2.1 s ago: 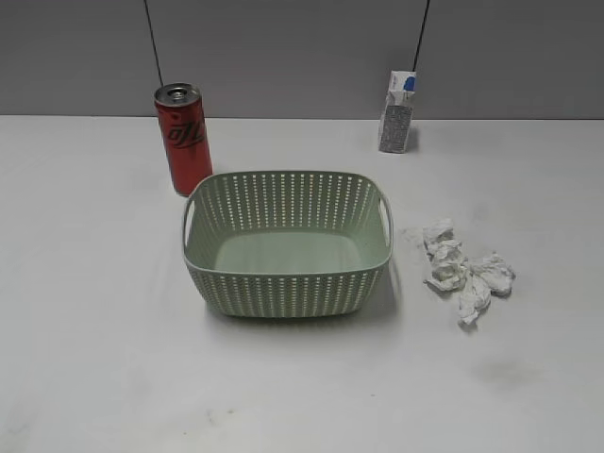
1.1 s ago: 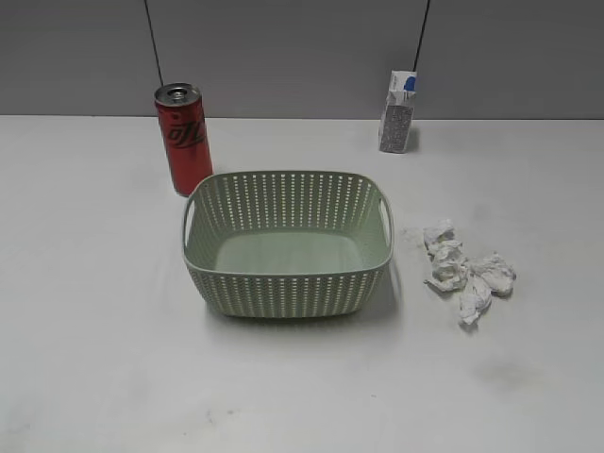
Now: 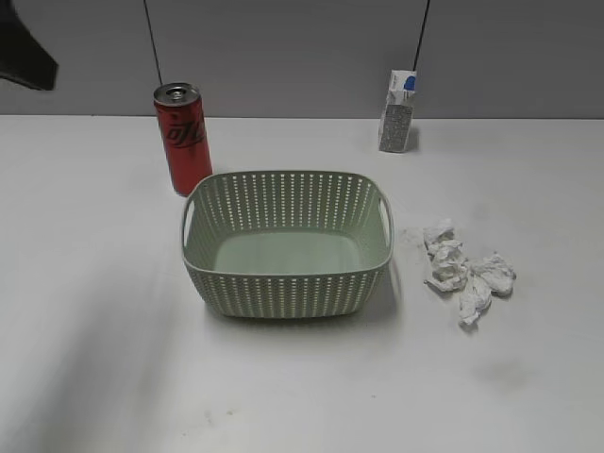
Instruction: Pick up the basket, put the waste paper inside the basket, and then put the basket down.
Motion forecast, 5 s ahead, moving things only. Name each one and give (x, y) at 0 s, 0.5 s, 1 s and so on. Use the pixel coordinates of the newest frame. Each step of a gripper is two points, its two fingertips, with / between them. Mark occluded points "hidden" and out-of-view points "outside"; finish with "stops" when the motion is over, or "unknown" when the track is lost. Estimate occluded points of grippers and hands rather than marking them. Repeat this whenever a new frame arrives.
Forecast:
green perforated basket: (288, 243) (288, 243) (288, 243) (275, 249) (263, 233) (256, 231) stops
long crumpled white paper: (486, 287) (486, 287) (486, 287) (486, 287) (486, 287) (486, 287) (486, 287) (485, 286) (484, 281) (447, 271) (377, 256)
robot's left gripper: outside/(52, 85) (144, 186)/(194, 190) (179, 238)/(221, 241) (199, 250)/(205, 251) (186, 226)/(186, 226) (179, 220)/(179, 220) (178, 219)/(178, 219) (173, 218)/(173, 218) stops
robot's right gripper: outside outside outside outside outside outside (531, 247)/(572, 245) (486, 260)/(521, 252) (481, 274)/(504, 271) (506, 224)/(507, 224) (425, 109)/(426, 109)

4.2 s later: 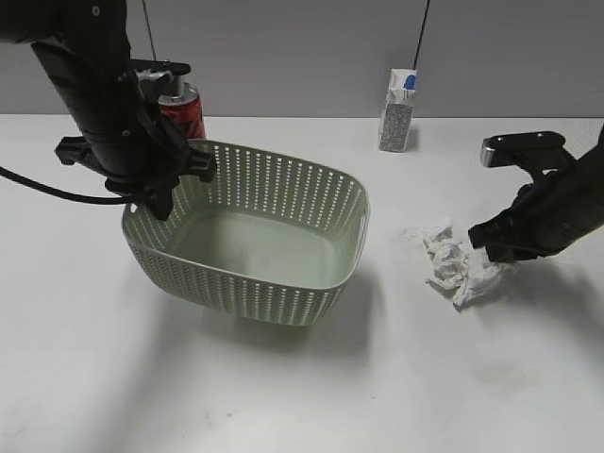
long crumpled white paper: (483, 278) (413, 263) (344, 249) (295, 240) (296, 240) (297, 240) (298, 239) (298, 238) (298, 238) (299, 242) (300, 245)
small crumpled white paper: (441, 239) (440, 237) (439, 236) (439, 235) (439, 235) (439, 235) (438, 235) (438, 211) (424, 114) (327, 170) (258, 230)
robot's right gripper: (494, 256)/(496, 256) (512, 190)/(513, 190) (315, 78)/(316, 78) (265, 176)/(312, 151) (409, 110)/(462, 97) (417, 218)/(460, 206) (414, 243)/(453, 232) (430, 235)/(432, 234) (420, 106)/(421, 106) (281, 149)/(288, 146) (305, 181)/(355, 152)

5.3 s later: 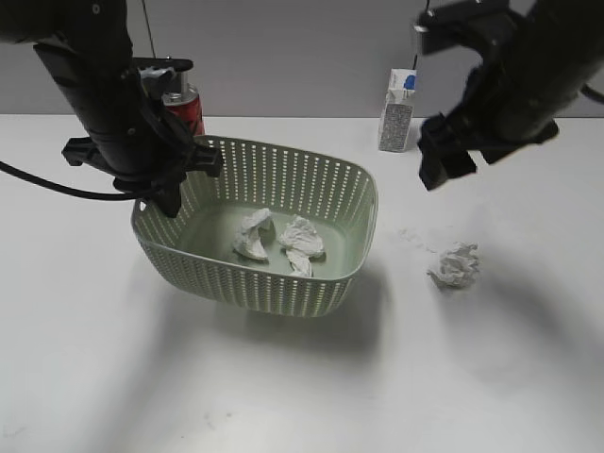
green perforated basket: (256, 226) (256, 226) (256, 226) (258, 224) (262, 219) (273, 210) (312, 186) (309, 217) (307, 217) (298, 216) (295, 216)
long crumpled white paper: (301, 245) (301, 245) (302, 245) (304, 241) (309, 237) (323, 231) (357, 205) (342, 235) (339, 233) (333, 233) (330, 233)
small crumpled white paper: (253, 234) (253, 234) (253, 234) (255, 231) (259, 228) (271, 218) (304, 196) (296, 223) (287, 224) (277, 224) (274, 224)
crumpled white paper wad: (456, 265) (456, 265) (465, 259) (452, 170) (323, 109) (326, 171) (354, 171) (340, 208) (337, 206) (332, 206) (330, 207)
robot's left gripper: (180, 215)/(180, 215) (181, 215)/(181, 215) (181, 214)/(181, 214) (183, 212)/(183, 212) (186, 211)/(186, 211) (188, 210)/(188, 210) (237, 188)/(237, 188) (230, 207)/(249, 207) (167, 200)/(222, 200) outside/(48, 112) outside
robot's right gripper: (426, 182)/(479, 163) (444, 241)/(494, 242) (451, 272)/(477, 270) (442, 161)/(445, 161) (312, 131)/(329, 127) (301, 136)/(354, 115) outside outside outside outside outside

